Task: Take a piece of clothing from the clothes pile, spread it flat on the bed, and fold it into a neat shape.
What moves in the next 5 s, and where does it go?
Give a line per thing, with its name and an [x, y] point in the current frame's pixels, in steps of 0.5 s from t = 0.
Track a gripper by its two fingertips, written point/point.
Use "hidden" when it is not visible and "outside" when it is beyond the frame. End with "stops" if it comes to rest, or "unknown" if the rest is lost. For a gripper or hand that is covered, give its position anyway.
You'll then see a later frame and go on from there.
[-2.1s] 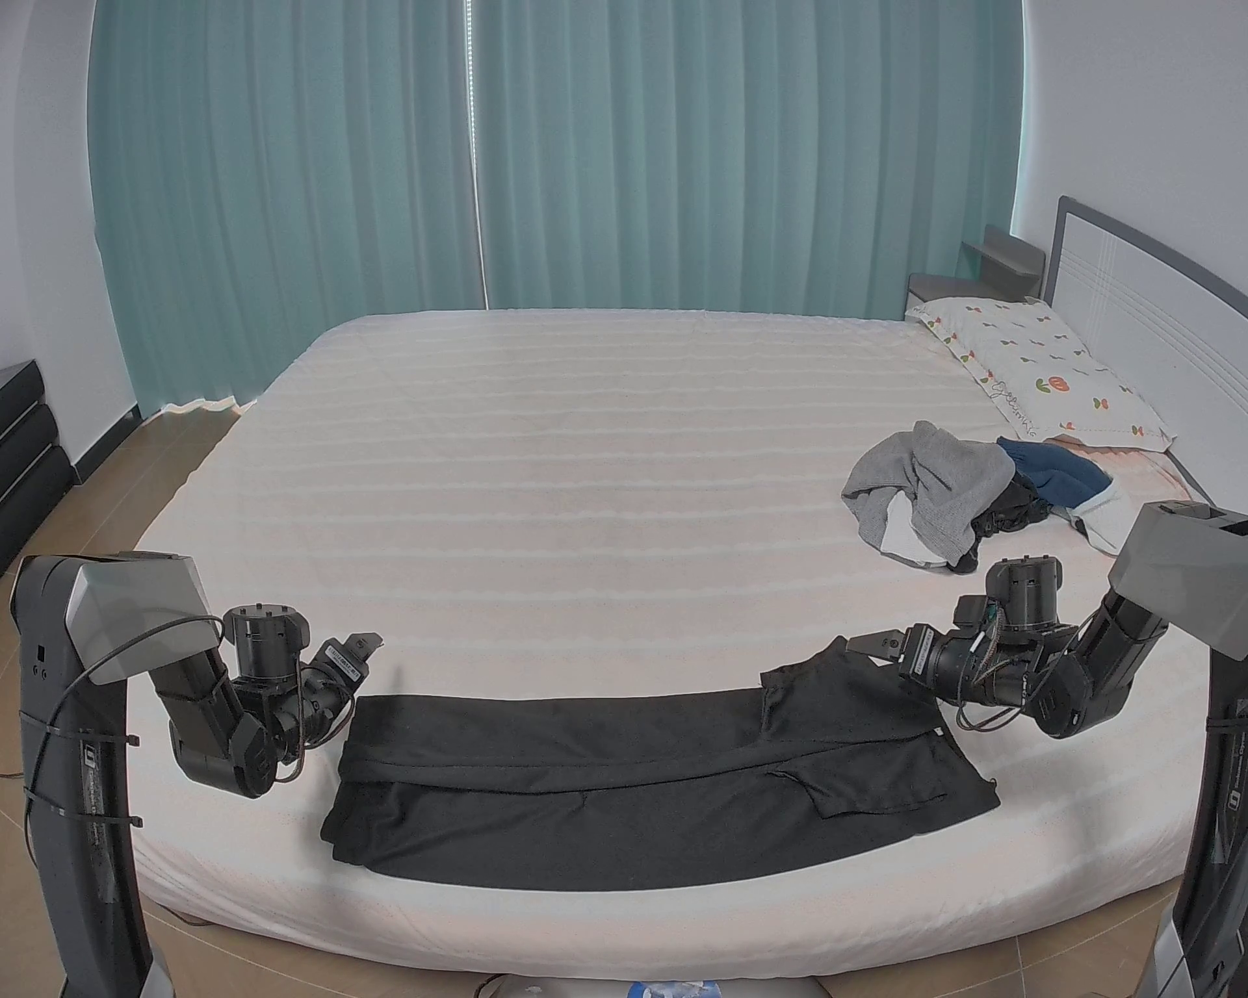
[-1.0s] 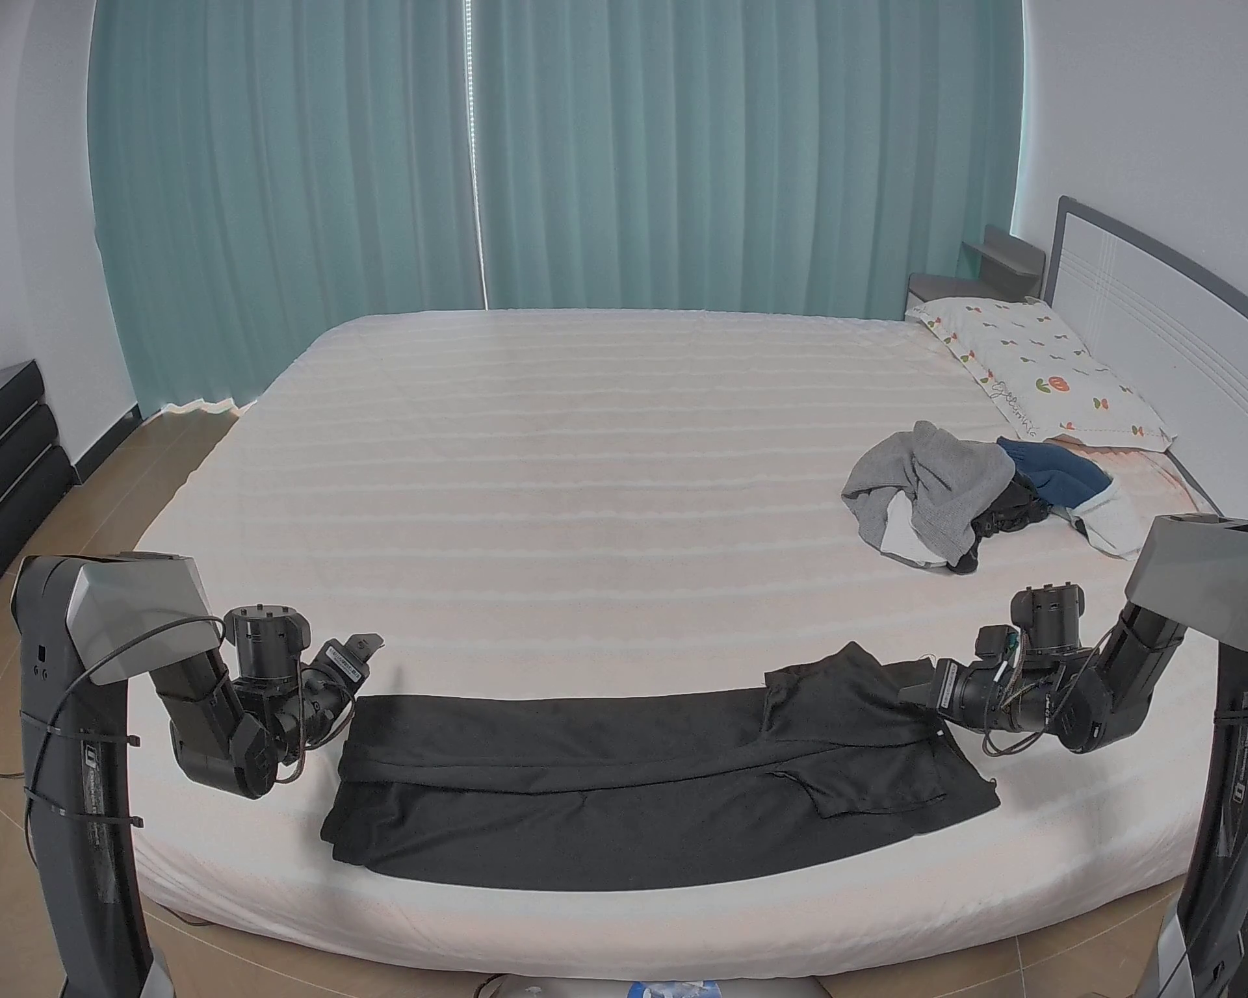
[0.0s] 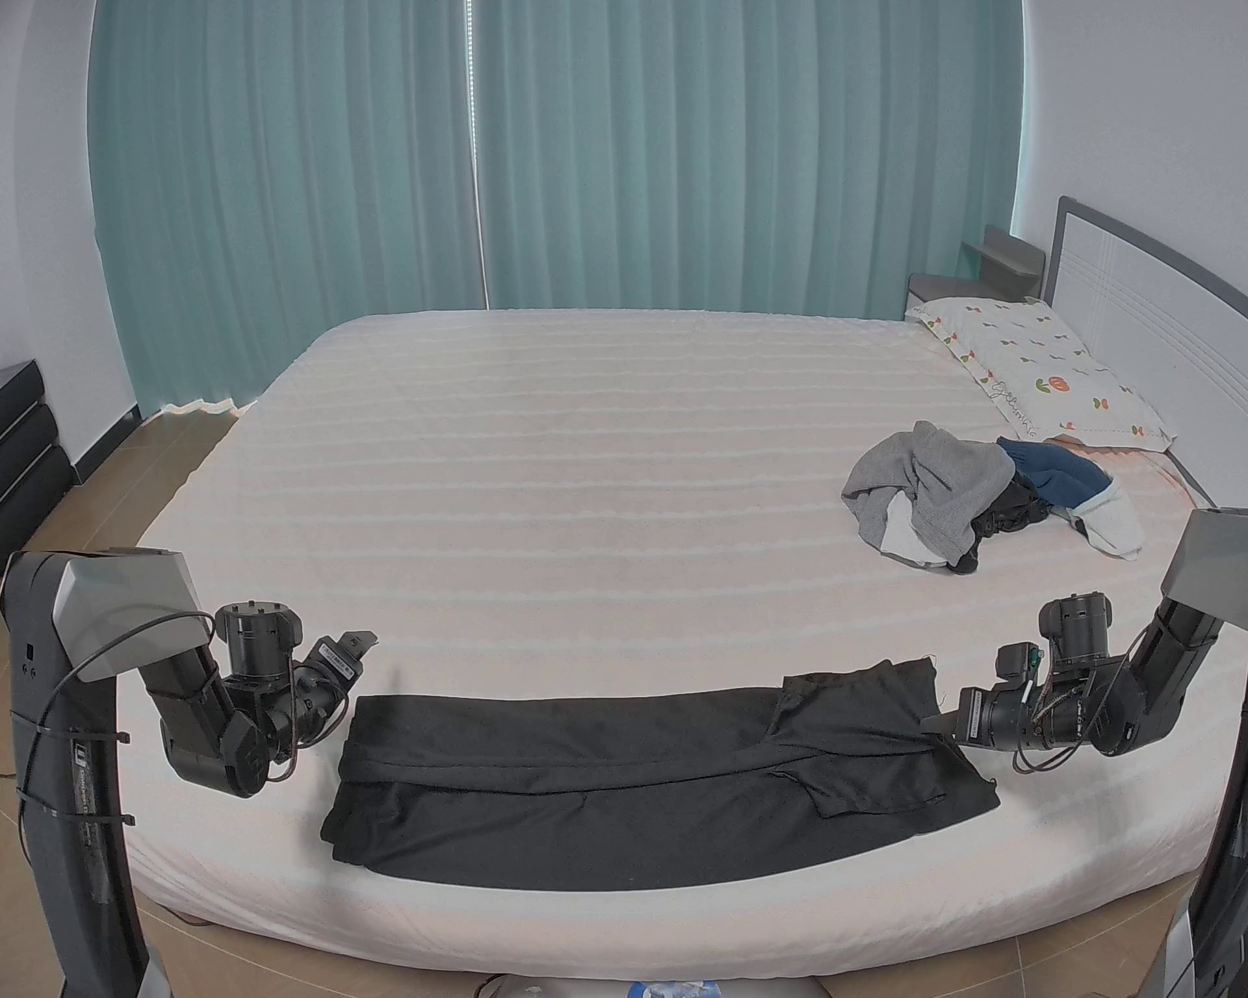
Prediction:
robot's left gripper: [329, 699]/[371, 640] [315, 725]/[368, 669] [324, 787]/[385, 734] [334, 770]/[392, 715] [350, 738]/[354, 735] [344, 700]/[347, 696] [344, 698]/[347, 695] [343, 696]/[346, 692] [344, 674]/[346, 670] [329, 637]/[331, 633] [335, 726]/[338, 723]
robot's right gripper: [926, 716]/[929, 717] [900, 659]/[948, 692] [888, 669]/[937, 718] [881, 675]/[931, 723] [870, 688]/[927, 737] [843, 713]/[901, 764] [853, 688]/[905, 746] [882, 714]/[889, 723] [887, 674]/[889, 677] [897, 611]/[899, 614] [895, 708]/[898, 710]

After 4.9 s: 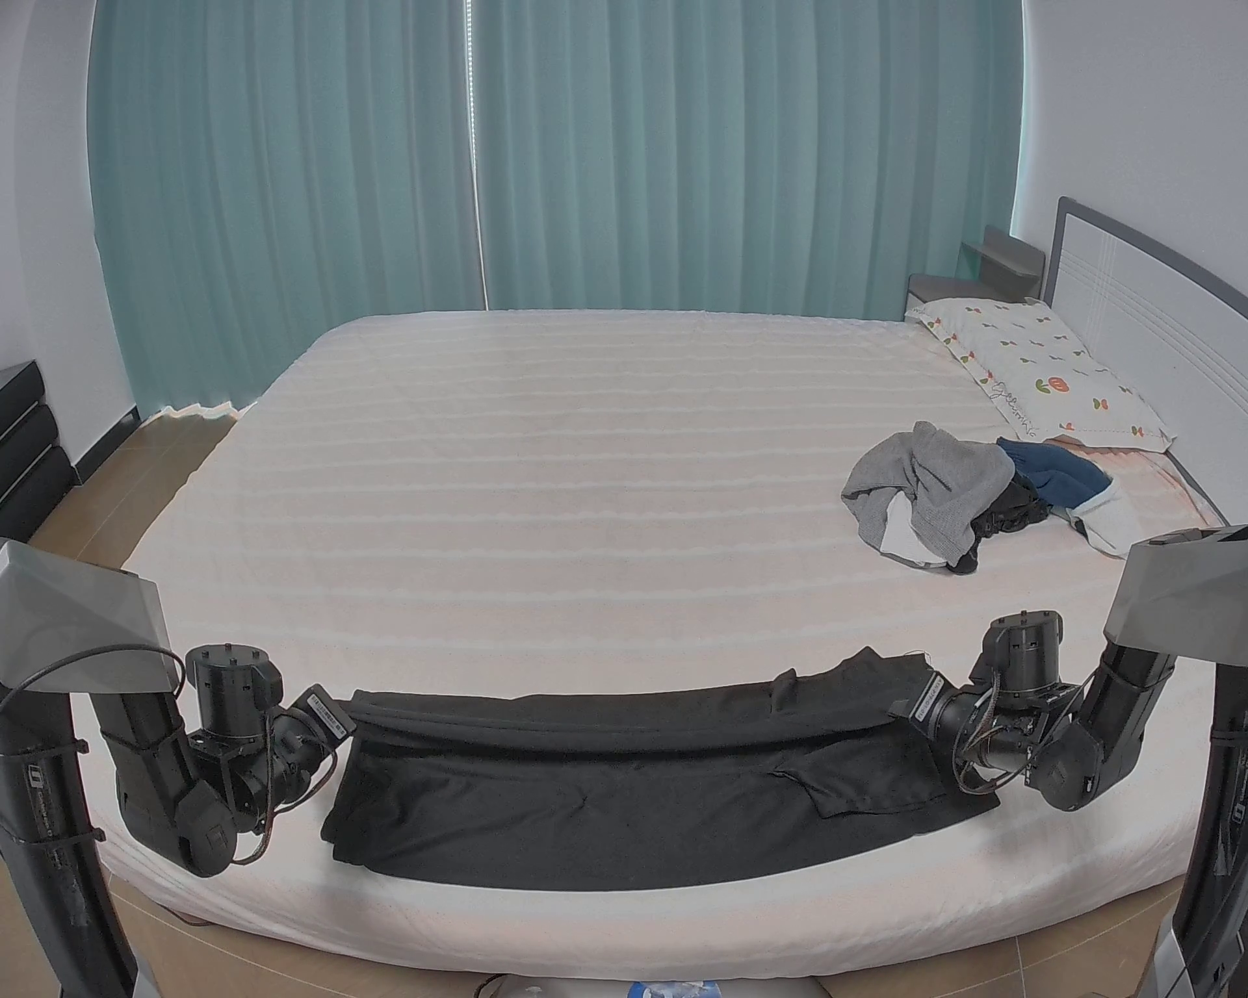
black trousers: [663, 778] [664, 779] [665, 780] [665, 780] [665, 780] [665, 780] [665, 780] [666, 780] [667, 762] [658, 743] [634, 740]
robot's left gripper: [333, 715]/[336, 712] [345, 760]/[349, 757] [311, 776]/[375, 734] [319, 763]/[381, 720] [340, 729]/[406, 700] [346, 764]/[415, 750] [361, 767]/[397, 762] [377, 760]/[383, 760] [378, 753]/[383, 752] [390, 730]/[395, 728] [409, 704]/[415, 701]
robot's right gripper: [896, 699]/[899, 701] [894, 724]/[897, 726] [891, 678]/[945, 722] [933, 639]/[966, 694] [960, 634]/[982, 693] [956, 645]/[979, 702] stops

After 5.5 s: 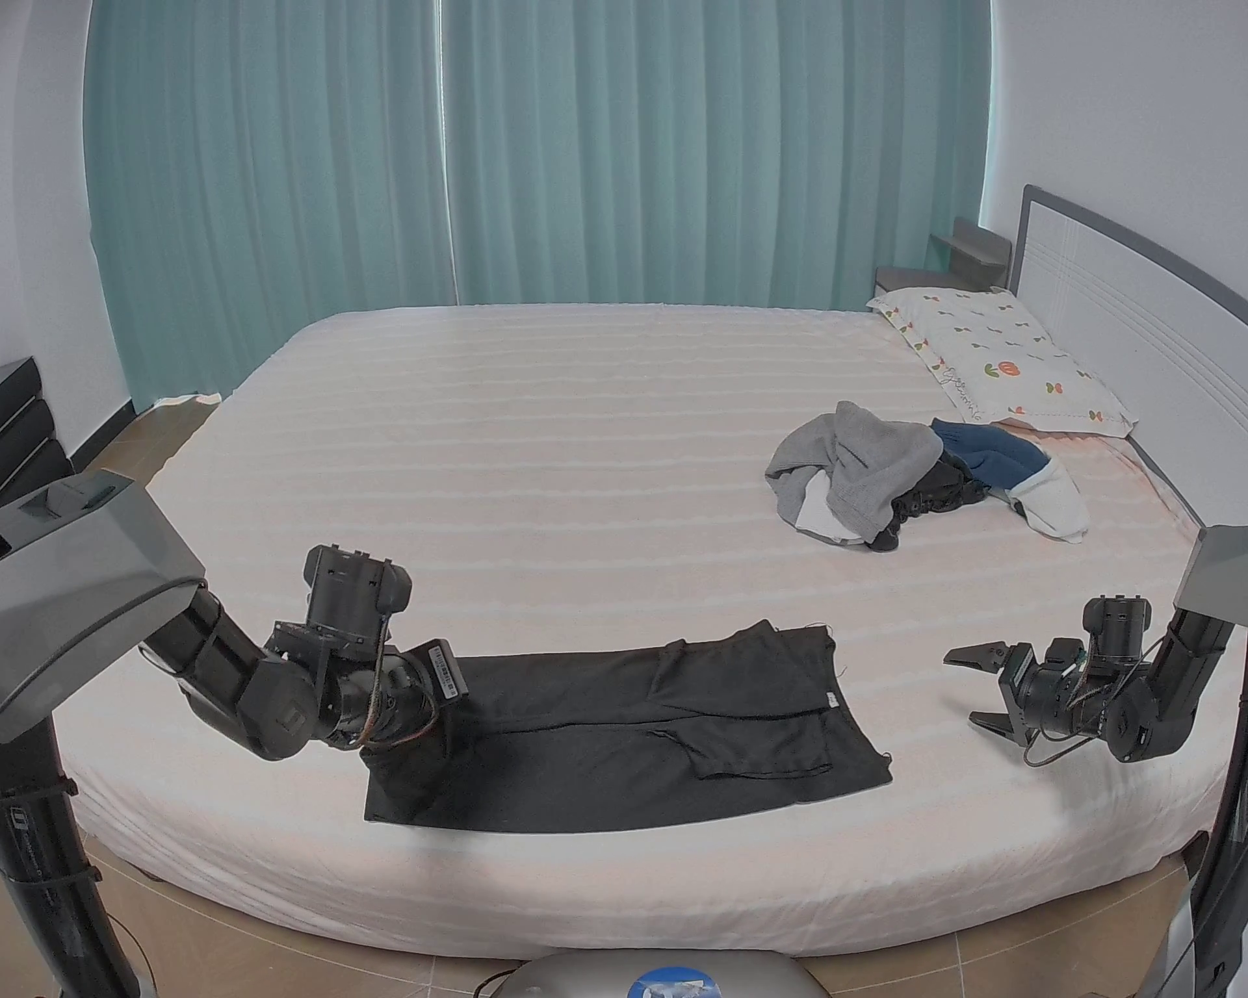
black trousers: [610, 737] [565, 732] [523, 725] [517, 739] [517, 739] [520, 719] [552, 708] [626, 709] [700, 711] [746, 714] [749, 719]
robot's left gripper: [438, 685]/[445, 683] [524, 653]/[531, 651] [575, 643]/[582, 640] [562, 679]/[646, 642] [503, 701]/[585, 649] [451, 710]/[509, 637] [426, 699]/[467, 617] [428, 708]/[468, 628] [430, 712]/[471, 633] stops
robot's right gripper: [952, 650]/[976, 707] [951, 652]/[976, 709] [952, 652]/[976, 708] [951, 654]/[976, 710] [950, 655]/[975, 710] [949, 657]/[975, 711] [949, 655]/[975, 709] [930, 645]/[965, 697] [901, 623]/[948, 672] [822, 647]/[895, 682] [771, 668]/[854, 684]

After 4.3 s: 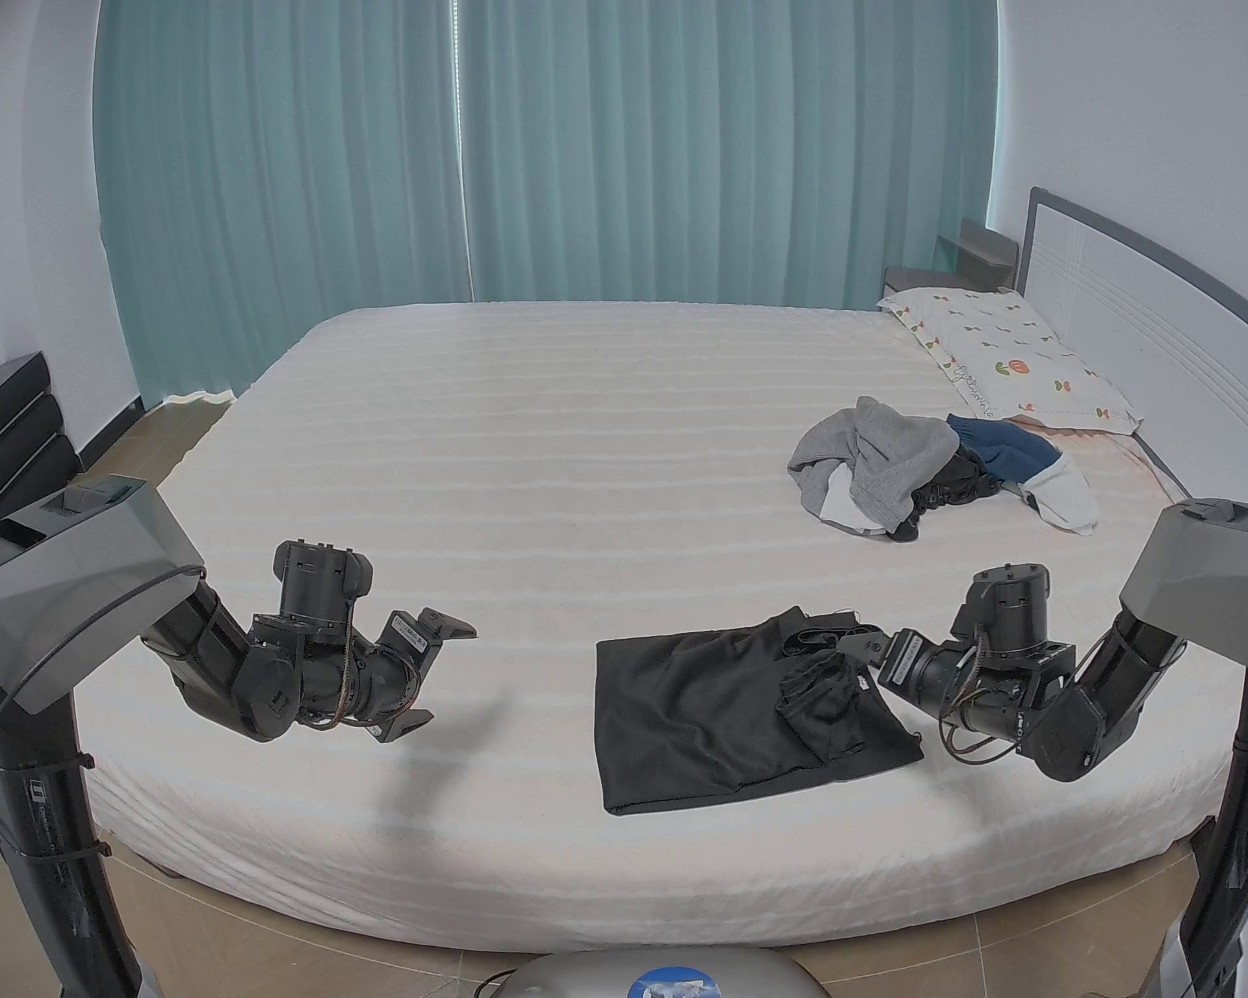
black trousers: [745, 711] [748, 718] [749, 719] [751, 719] [753, 719] [755, 721] [755, 721] [757, 738] [760, 755] stops
robot's right gripper: [853, 633]/[914, 674] [786, 657]/[868, 677] [769, 683]/[848, 694] [846, 690]/[851, 691] [895, 704]/[899, 705] [878, 691]/[929, 707] [903, 632]/[955, 675] [806, 630]/[861, 676] [779, 646]/[835, 690] [841, 597]/[883, 650] [854, 603]/[893, 654]

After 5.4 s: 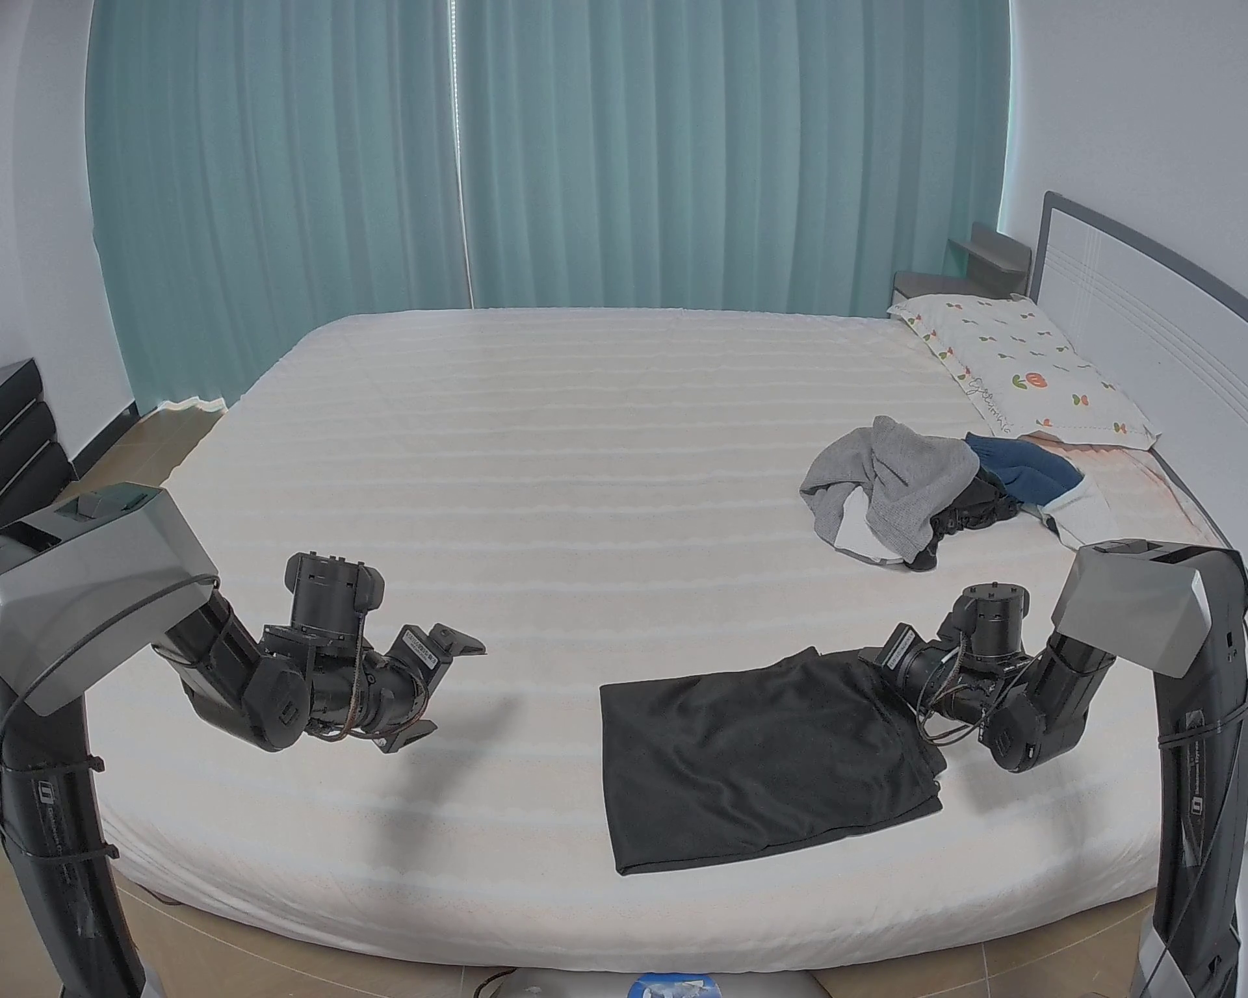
black trousers: [761, 762] [762, 757] [762, 756] [759, 738] [759, 728] [761, 728] [763, 734] [766, 746] [769, 763] stops
robot's right gripper: [867, 643]/[871, 647] [888, 640]/[890, 642] [879, 613]/[913, 661] [895, 671]/[933, 705] [894, 700]/[924, 720] [926, 732]/[928, 733] [934, 740]/[938, 741] [909, 657]/[948, 687] [876, 637]/[911, 673] [893, 643]/[895, 646] [896, 646]/[898, 648]

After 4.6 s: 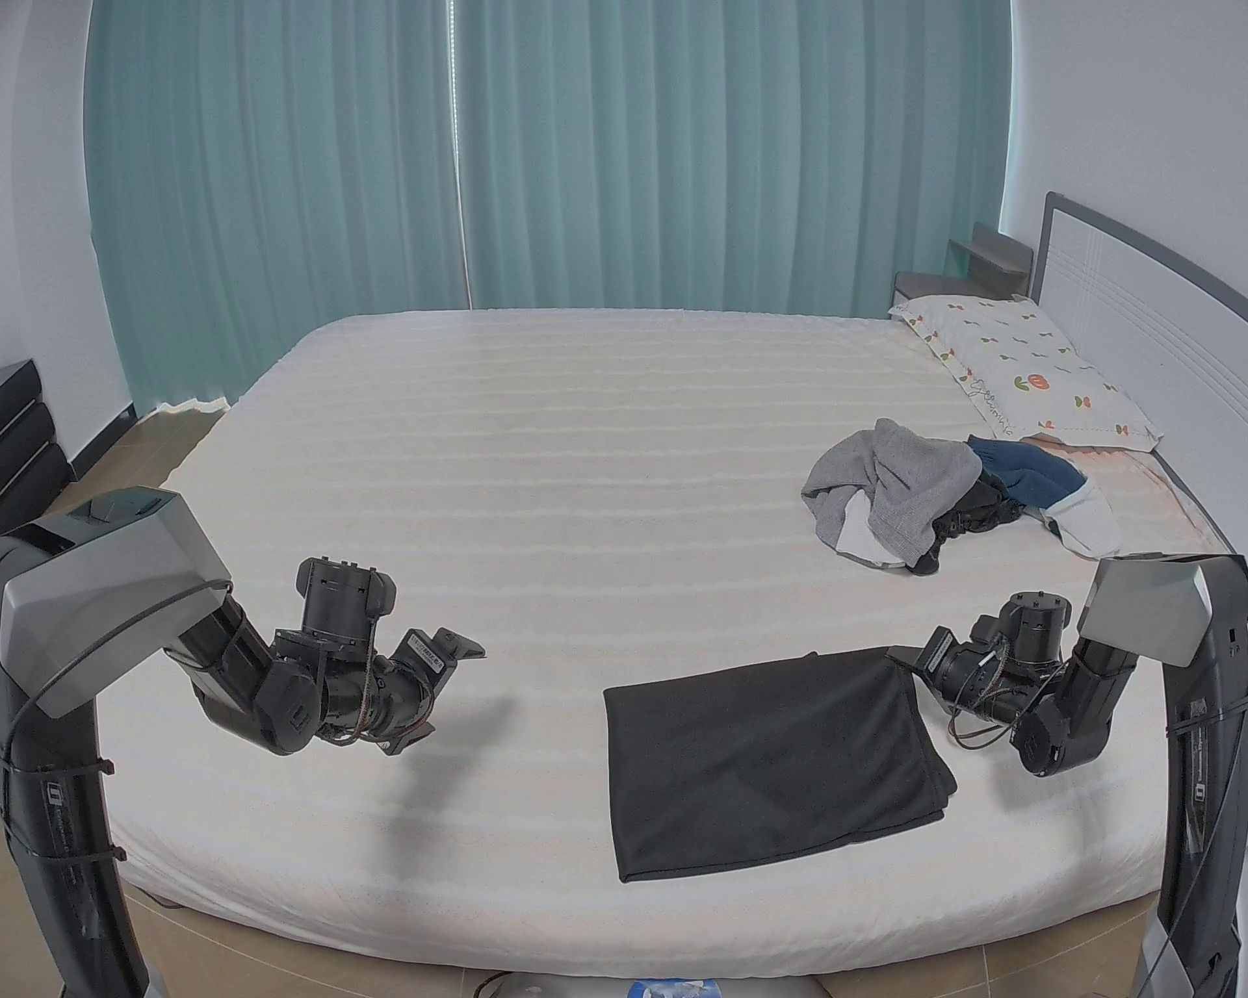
black trousers: [770, 764] [772, 764] [772, 766] [770, 753] [764, 721] [764, 719] [764, 719] [764, 719] [762, 719] [711, 725] [660, 732]
robot's right gripper: [896, 643]/[898, 645] [896, 648]/[898, 650] [887, 637]/[909, 666] [906, 667]/[944, 699] [895, 728]/[940, 743] [925, 748]/[928, 749] [931, 750]/[934, 750] [925, 702]/[967, 727] [946, 634]/[971, 685] stops

